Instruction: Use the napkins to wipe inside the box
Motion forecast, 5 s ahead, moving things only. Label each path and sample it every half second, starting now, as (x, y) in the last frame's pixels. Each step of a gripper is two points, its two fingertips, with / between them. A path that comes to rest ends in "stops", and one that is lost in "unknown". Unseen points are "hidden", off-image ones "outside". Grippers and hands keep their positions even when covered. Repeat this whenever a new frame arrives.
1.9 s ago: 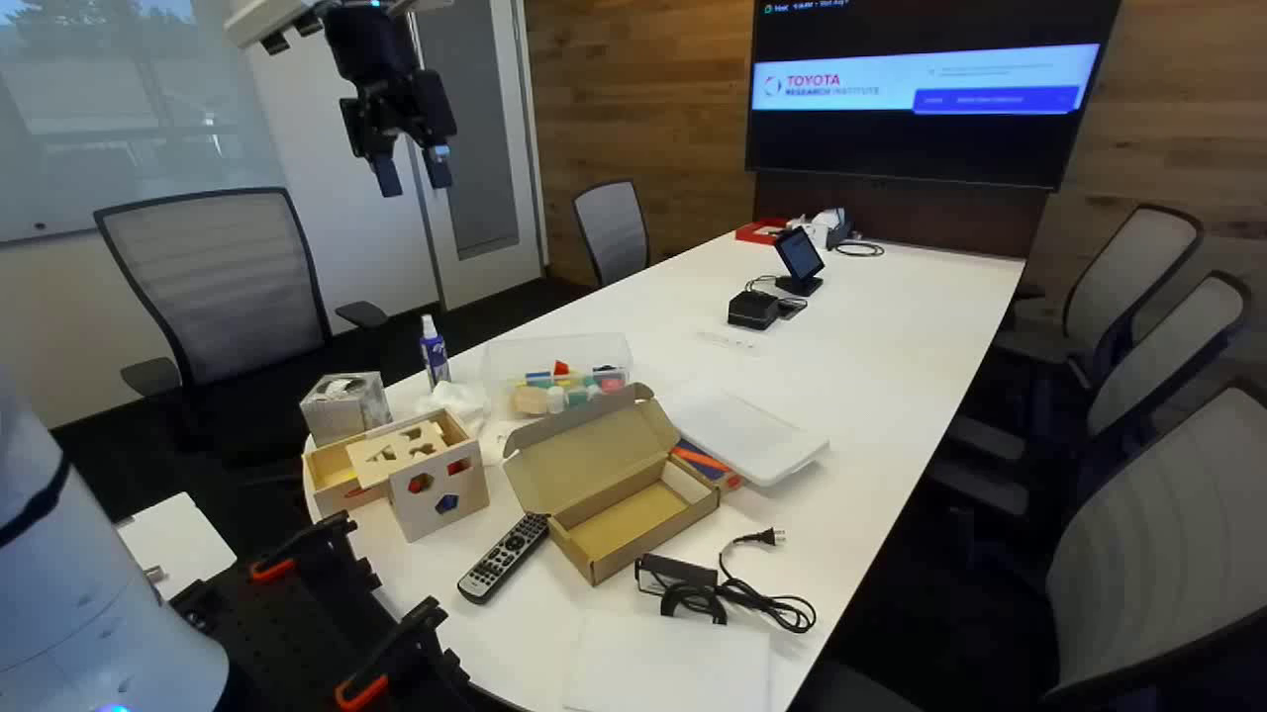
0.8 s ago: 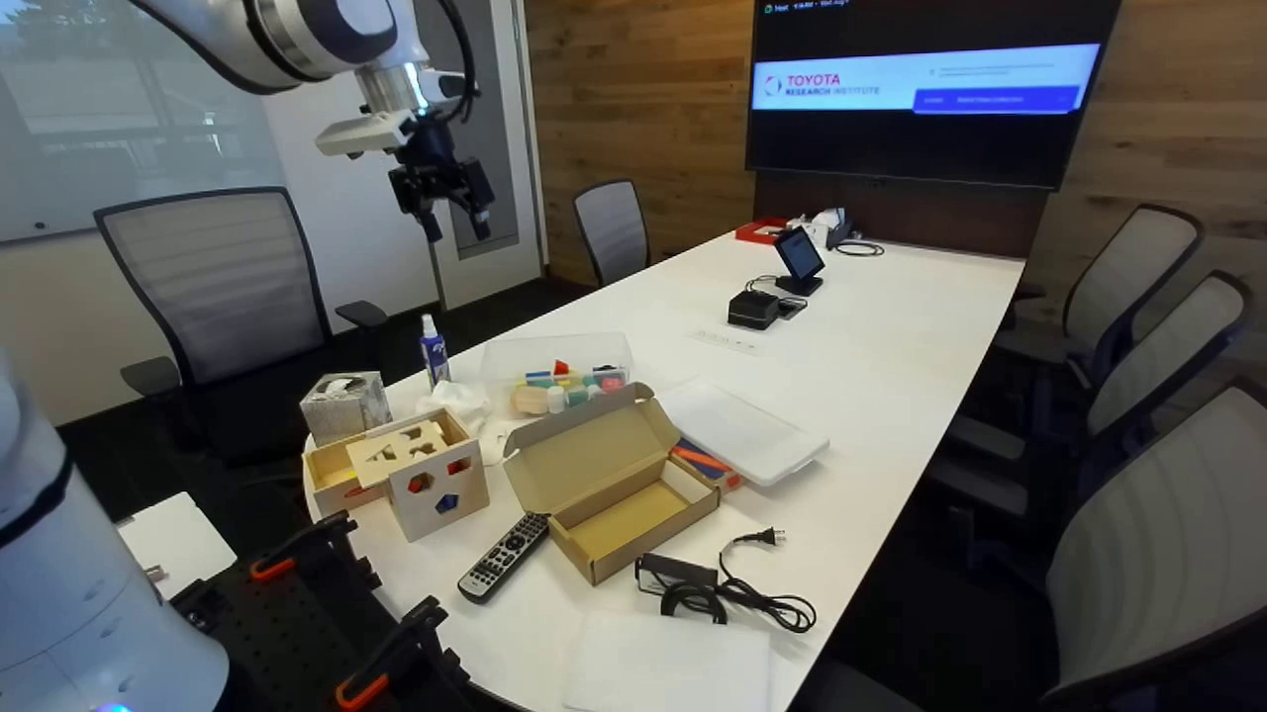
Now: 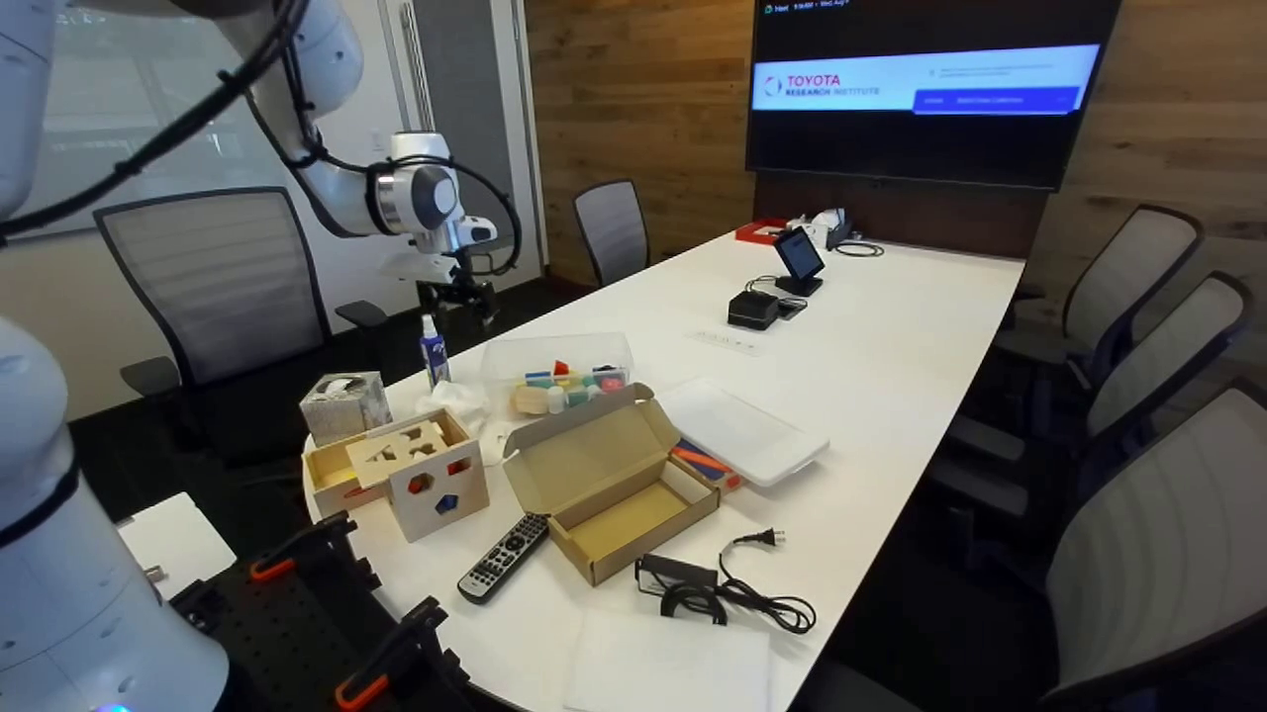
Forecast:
white napkin: (455, 409) (455, 409) (455, 409) (457, 413) (461, 415) (469, 402) (480, 360) (536, 343) (604, 404) (640, 472) (634, 481)
gripper: (486, 334)/(447, 329) (489, 386)/(453, 377) (477, 416)/(445, 403) (474, 434)/(452, 424) (473, 423)/(467, 421) (475, 399)/(474, 399) (475, 352)/(474, 352) (527, 333)/(527, 333) (600, 400)/(599, 400) (638, 479)/(637, 479) (635, 502)/(634, 501)

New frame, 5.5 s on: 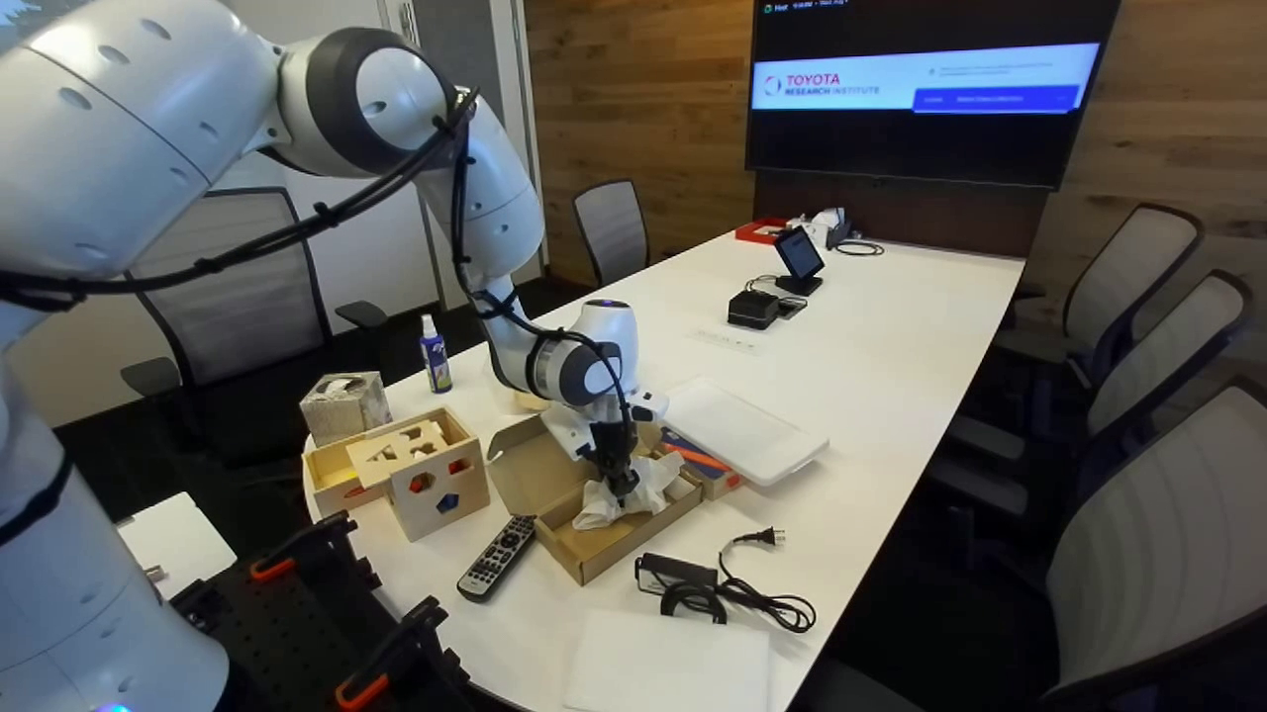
white napkin: (628, 489) (593, 498) (564, 510) (557, 521) (576, 516) (605, 498) (618, 488) (590, 484) (558, 497) (545, 511) (556, 507)
open cardboard box: (596, 489) (588, 492) (584, 494) (585, 494) (585, 494) (584, 494) (588, 482) (579, 476) (562, 477) (550, 487) (551, 486)
gripper: (619, 508)/(618, 506) (588, 513)/(587, 511) (550, 515)/(549, 514) (541, 537)/(541, 536) (571, 522)/(571, 522) (604, 509)/(603, 509) (618, 500)/(617, 499) (583, 485)/(582, 484) (538, 498)/(538, 497) (521, 518)/(521, 518) (529, 523)/(528, 522)

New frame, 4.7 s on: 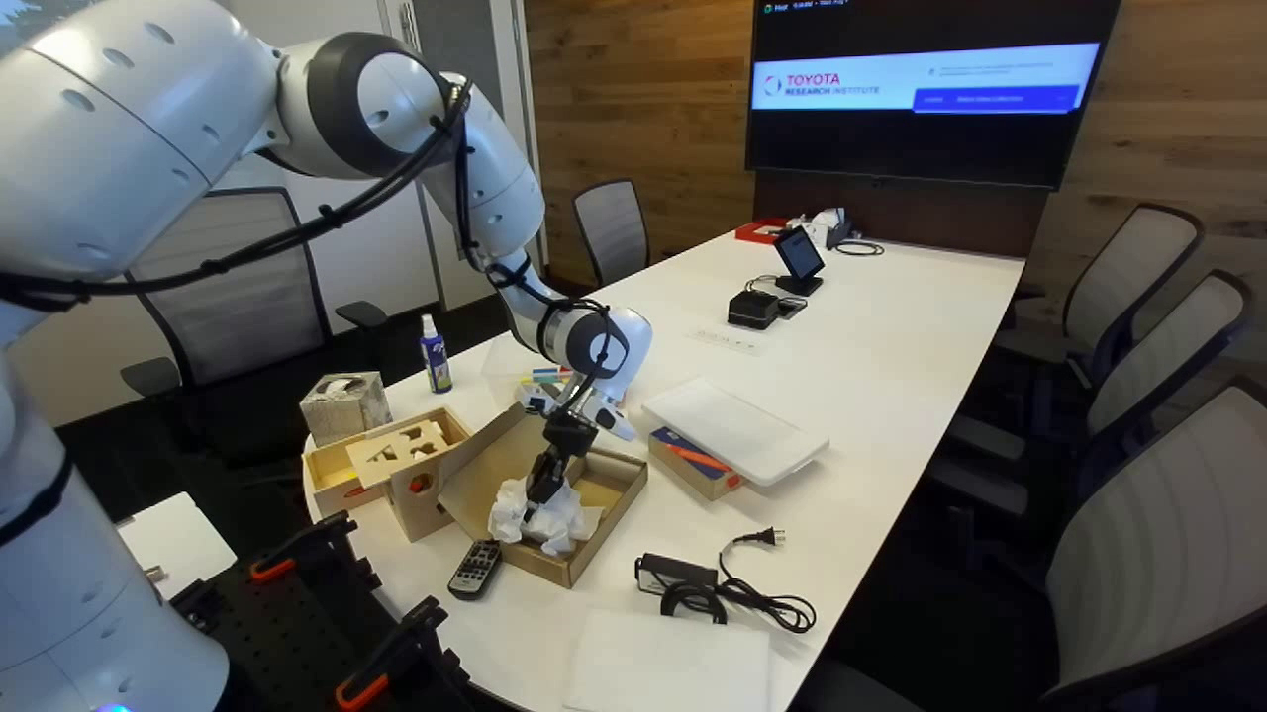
white napkin: (542, 514) (562, 503) (583, 492) (600, 480) (611, 467) (608, 441) (599, 362) (534, 319) (479, 330) (450, 358) (451, 377)
open cardboard box: (546, 490) (554, 483) (561, 476) (570, 468) stops
gripper: (522, 521)/(521, 520) (537, 524)/(536, 523) (575, 511)/(575, 511) (603, 488)/(603, 488) (612, 479)/(611, 478) (606, 447)/(605, 446) (592, 356)/(591, 356) (523, 316)/(522, 316) (470, 330)/(469, 330) (447, 362)/(445, 362) (441, 381)/(439, 380)

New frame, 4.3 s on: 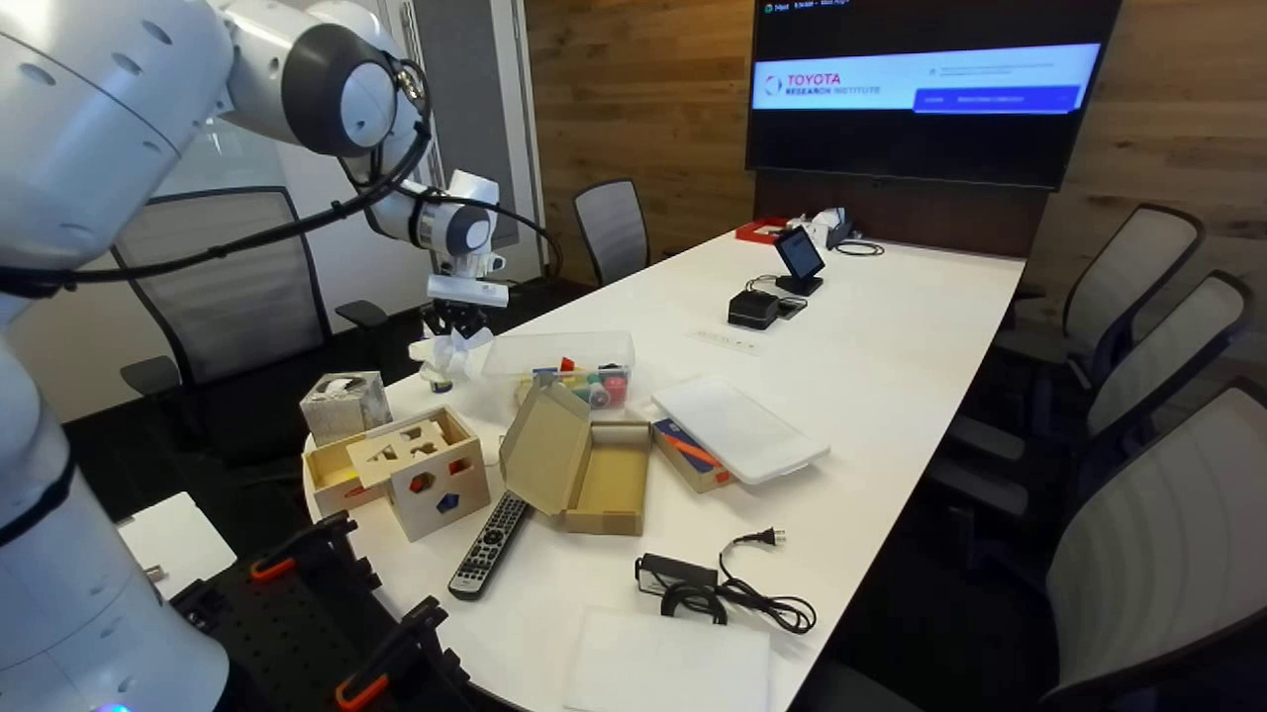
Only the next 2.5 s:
white napkin: (449, 352) (451, 370) (452, 389) (454, 405) (456, 411) (457, 415)
gripper: (451, 353)/(450, 353) (443, 376)/(441, 376) (437, 389)/(436, 389) (448, 384)/(426, 381) (479, 364)/(439, 359) (537, 315)/(494, 312)

